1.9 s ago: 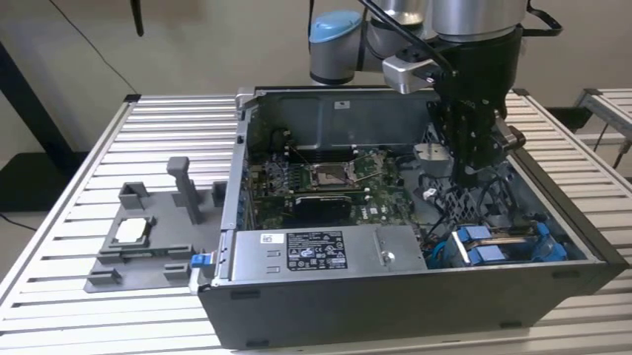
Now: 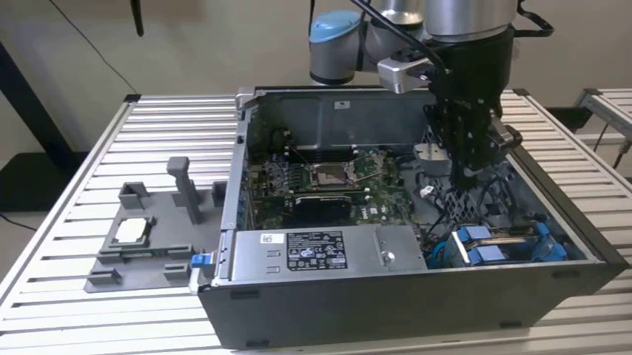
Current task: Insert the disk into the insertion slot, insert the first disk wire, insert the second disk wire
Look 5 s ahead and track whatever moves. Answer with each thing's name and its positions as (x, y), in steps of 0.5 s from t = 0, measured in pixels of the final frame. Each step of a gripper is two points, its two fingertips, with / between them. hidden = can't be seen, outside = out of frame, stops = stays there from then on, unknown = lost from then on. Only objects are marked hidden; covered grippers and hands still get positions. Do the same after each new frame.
black disk cable: (445, 197) (446, 198) (450, 204) (452, 207) (453, 208) (454, 210) (454, 211) (454, 212) stops
gripper: (460, 185)/(463, 188) (461, 187)/(464, 189) (466, 188)/(469, 190) (472, 190)/(476, 192) (471, 189)/(475, 191) (472, 190)/(475, 193) (472, 194)/(475, 197) (473, 197)/(477, 200) stops

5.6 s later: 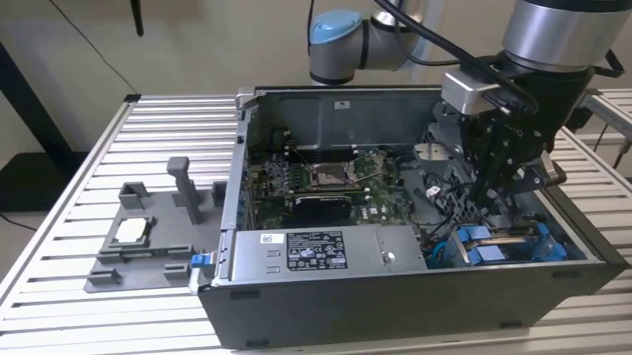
black cable with white tag: (433, 191) (435, 191) (436, 191) (438, 191) (439, 190) (440, 191) (442, 191) (443, 191) stops
gripper: (476, 201)/(479, 204) (476, 200)/(479, 203) (478, 204)/(481, 207) (481, 208)/(485, 212) (484, 212)/(487, 216) (489, 214)/(492, 217) (490, 213)/(493, 217) (492, 214)/(495, 218) (495, 215)/(499, 219) stops

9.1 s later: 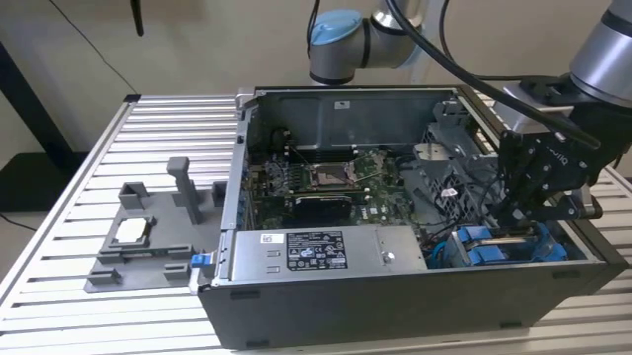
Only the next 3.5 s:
gripper: (500, 219)/(502, 223) (500, 220)/(502, 225) (499, 221)/(502, 225) (498, 223)/(501, 228) (496, 222)/(503, 232) (499, 215)/(508, 228) (504, 207)/(513, 220) (508, 200)/(518, 214)

